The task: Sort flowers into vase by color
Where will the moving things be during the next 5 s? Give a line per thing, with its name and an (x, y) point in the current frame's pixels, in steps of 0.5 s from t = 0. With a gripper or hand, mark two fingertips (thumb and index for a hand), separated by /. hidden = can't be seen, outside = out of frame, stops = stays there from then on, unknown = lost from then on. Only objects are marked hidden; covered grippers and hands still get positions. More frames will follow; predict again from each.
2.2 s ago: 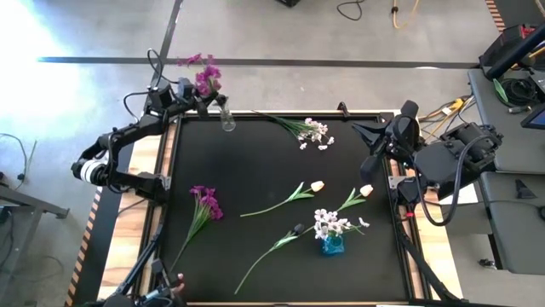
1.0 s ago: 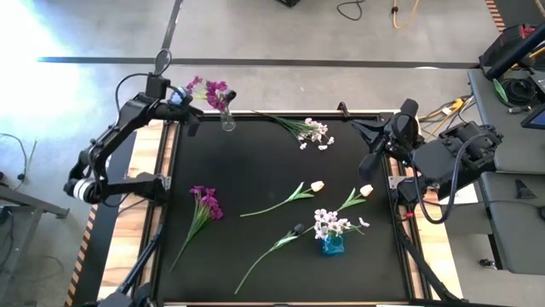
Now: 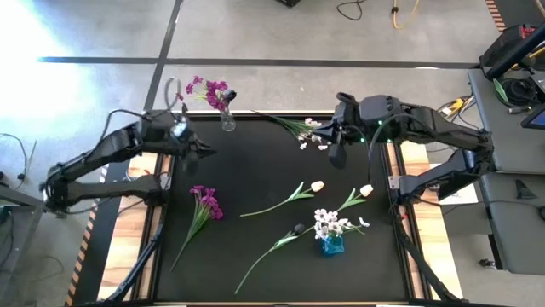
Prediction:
robot's left gripper: (217, 152)/(217, 152) (242, 174)/(242, 174) (271, 190)/(271, 190) (296, 195)/(296, 195) (294, 197)/(297, 203) (297, 190)/(297, 190) (299, 157)/(299, 157) (292, 175)/(294, 180) (295, 184)/(297, 189) (296, 186)/(299, 191) (300, 188)/(302, 194)
robot's right gripper: (312, 132)/(312, 132) (328, 128)/(328, 128) (344, 133)/(344, 133) (347, 132)/(347, 132) (348, 134)/(348, 134) (353, 133)/(353, 133) (358, 135)/(358, 135) stops

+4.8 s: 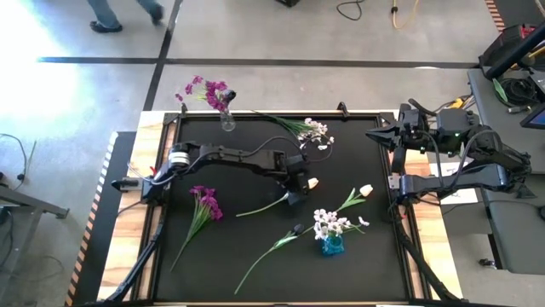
cream tulip: (285, 197) (286, 197) (285, 192) (298, 157) (309, 129) (312, 124) (313, 124) (330, 117) (364, 119) (371, 153) (353, 184)
robot's left gripper: (300, 186)/(302, 192) (299, 188)/(301, 194) (297, 190)/(297, 191) (313, 151)/(313, 151) (319, 116)/(319, 116) (321, 116)/(321, 116) (321, 118)/(321, 118) (321, 123)/(322, 128) (322, 136)/(322, 144) (319, 140)/(320, 148) (317, 139)/(317, 147)
robot's right gripper: (358, 135)/(358, 135) (358, 135)/(358, 135) (358, 135)/(358, 135) (355, 135)/(355, 134) (337, 138)/(337, 131) (312, 135)/(313, 126) (308, 129)/(309, 124) (322, 121)/(322, 121) (357, 122)/(357, 121) (356, 164)/(356, 164) (353, 193)/(353, 193)

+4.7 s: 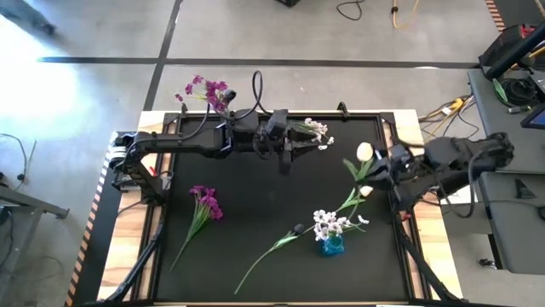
cream tulip: (358, 177) (349, 190) (341, 202) (334, 210) (330, 214) (330, 219) stops
purple flower bunch: (199, 218) (199, 218) (199, 218) (199, 218) (199, 218) (199, 218) (199, 218) (199, 218) (199, 218) (199, 218) (212, 202)
robot's left gripper: (317, 138)/(318, 146) (316, 139)/(317, 147) (316, 140)/(317, 148) (315, 142)/(316, 150) (315, 144)/(316, 151) (308, 150)/(309, 156) (266, 187)/(266, 187) (214, 228)/(214, 228) (188, 227)/(196, 232) (190, 230)/(198, 235) (208, 229)/(208, 230)
robot's right gripper: (353, 183)/(353, 182) (346, 203)/(346, 203) (339, 213)/(339, 212) (336, 222)/(335, 213) (339, 218)/(337, 207) (344, 207)/(343, 199) (353, 187)/(353, 187) (357, 183)/(357, 183) stops

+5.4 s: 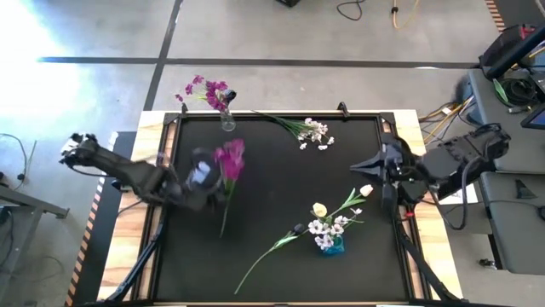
purple flower bunch: (229, 176) (224, 92) (210, 24) (212, 27) (211, 45) (216, 50) (224, 51) (225, 55) (225, 60) (225, 70) (226, 82)
hand on the left: outside outside (171, 281)/(175, 267) (172, 270)/(178, 251) (176, 281)/(182, 265) (177, 282)/(182, 264) (178, 278)/(184, 258) (180, 279)/(186, 259) (179, 284)/(186, 264) (176, 291)/(183, 271) (174, 298)/(181, 278)
robot's left gripper: (229, 193)/(229, 193) (233, 116)/(233, 116) (219, 38)/(219, 38) (219, 44)/(219, 44) (220, 65)/(220, 65) (221, 69)/(221, 69) (226, 67)/(226, 67) (228, 71)/(228, 71) (227, 75)/(227, 75) (224, 80)/(224, 80) (221, 81)/(224, 85)
robot's right gripper: (350, 171)/(350, 170) (315, 143)/(315, 143) (280, 125)/(280, 125) (270, 118)/(270, 118) stops

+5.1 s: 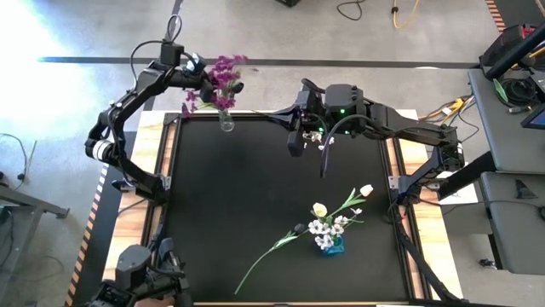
hand on the left: (174, 299)/(181, 279) (169, 294)/(175, 275) (164, 296)/(169, 279) outside outside outside (213, 305)/(216, 301) (232, 298)/(237, 286) (244, 288)/(246, 275) (253, 295)/(257, 286) (262, 302)/(269, 296)
robot's left gripper: (221, 81)/(224, 85) (218, 74)/(221, 78) (214, 76)/(217, 80) (201, 68)/(204, 73) (219, 83)/(219, 83) (258, 93)/(258, 93) (275, 104)/(275, 104) (281, 115)/(281, 115) (280, 121)/(280, 122) (283, 113)/(283, 116) (288, 115)/(288, 115)
robot's right gripper: (270, 116)/(270, 116) (270, 116)/(270, 116) (270, 117)/(270, 117) (273, 116)/(274, 116) (291, 113)/(291, 113) (308, 114)/(308, 114) (318, 116)/(318, 115) (326, 116)/(326, 116) stops

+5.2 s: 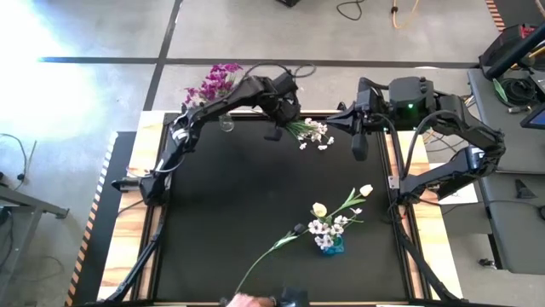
white flower bunch: (302, 129) (302, 129) (302, 129) (302, 129) (302, 129) (302, 129) (306, 128) (317, 123) (323, 121) stops
robot's left gripper: (289, 125)/(289, 125) (302, 145)/(302, 145) (302, 152)/(302, 152) (264, 145)/(264, 145) (247, 149)/(247, 149) (246, 148)/(246, 148) (245, 141)/(245, 141) (246, 139)/(246, 139) (267, 126)/(267, 126) (278, 126)/(280, 135) (281, 134)/(283, 143)
robot's right gripper: (326, 121)/(326, 121) (323, 128)/(323, 128) (328, 125)/(328, 125) (316, 108)/(316, 107) (313, 128)/(317, 121) (310, 135)/(313, 128) (315, 132)/(315, 132) (328, 121)/(328, 121) (343, 121)/(343, 121) stops

